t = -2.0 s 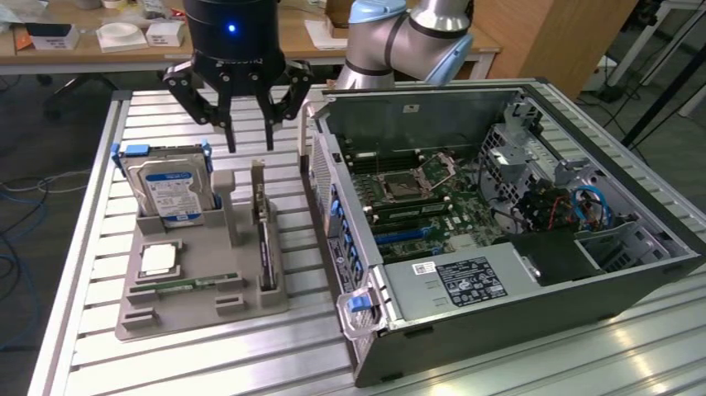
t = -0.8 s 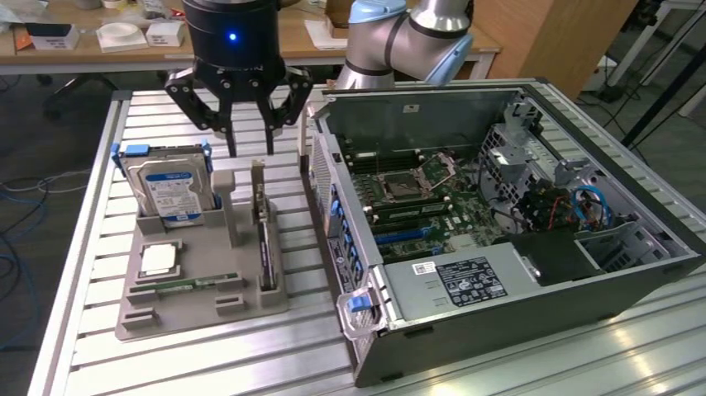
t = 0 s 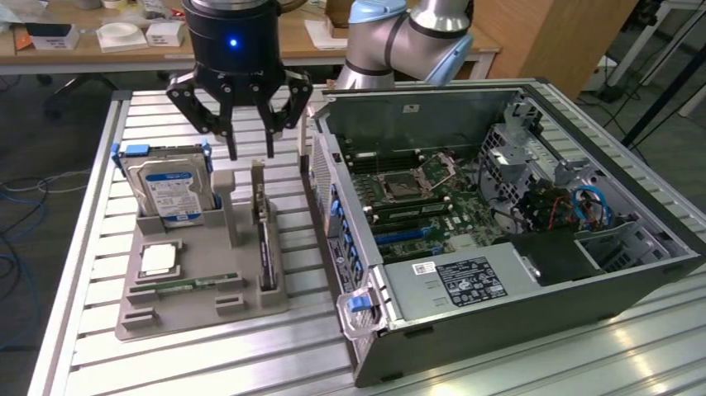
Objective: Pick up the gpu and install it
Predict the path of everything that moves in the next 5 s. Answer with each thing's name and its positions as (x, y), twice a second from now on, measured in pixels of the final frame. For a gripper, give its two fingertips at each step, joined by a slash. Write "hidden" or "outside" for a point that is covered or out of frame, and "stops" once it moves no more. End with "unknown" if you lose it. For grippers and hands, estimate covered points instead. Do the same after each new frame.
gripper: (268, 154)/(235, 155) (268, 156)/(235, 158) (268, 158)/(236, 160) (268, 160)/(236, 162) (269, 162)/(236, 164) (269, 164)/(237, 166) (269, 167)/(237, 169) (269, 169)/(237, 170) (269, 170)/(238, 173) stops

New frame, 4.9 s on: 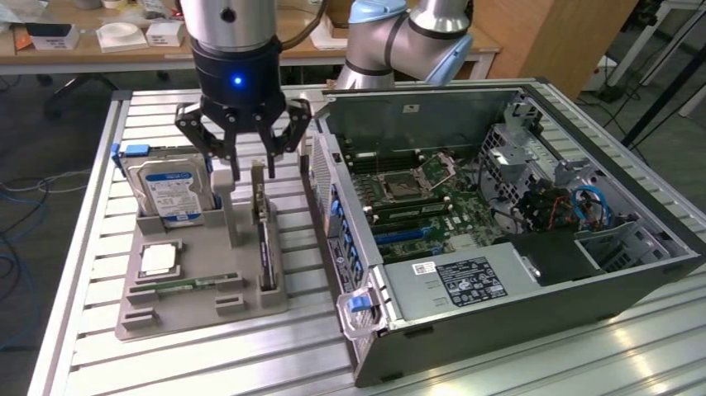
gripper: (270, 174)/(238, 176) (270, 176)/(239, 178) (270, 178)/(239, 180) (270, 180)/(239, 182) (271, 181)/(240, 184) (272, 183)/(242, 185) (273, 184)/(243, 187) (277, 185)/(246, 187) (278, 187)/(248, 189) (278, 190)/(248, 192) (279, 193)/(249, 195)

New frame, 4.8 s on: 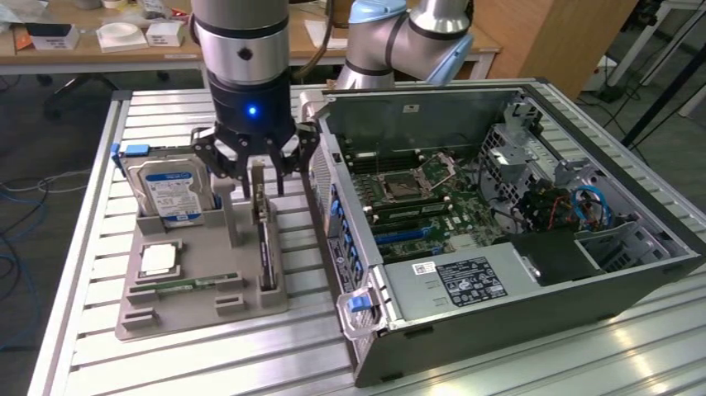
gripper: (278, 192)/(249, 194) (279, 195)/(249, 197) (279, 198)/(249, 200) (279, 200)/(250, 202) (279, 201)/(250, 203) (280, 201)/(250, 203) (280, 202)/(250, 204) (279, 204)/(250, 207) (278, 207)/(249, 210) (277, 210)/(248, 213) (277, 213)/(248, 216)

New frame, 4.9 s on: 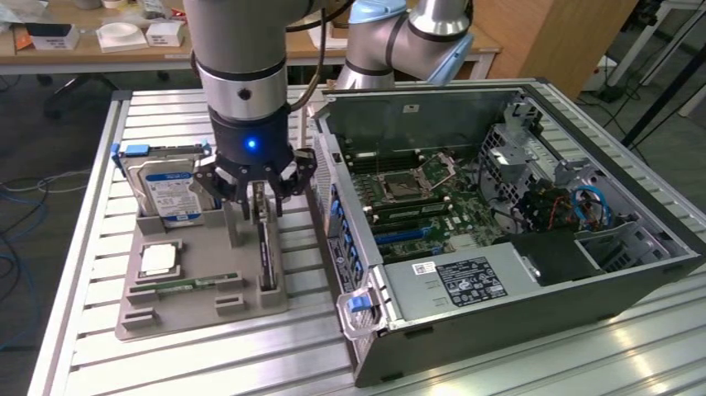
gripper: (277, 213)/(248, 215) (277, 215)/(249, 218) (278, 217)/(249, 220) (278, 220)/(249, 223) (278, 223)/(250, 226) (279, 227)/(250, 230) (279, 231)/(251, 233) (279, 233)/(251, 236) (280, 236)/(252, 239) stops

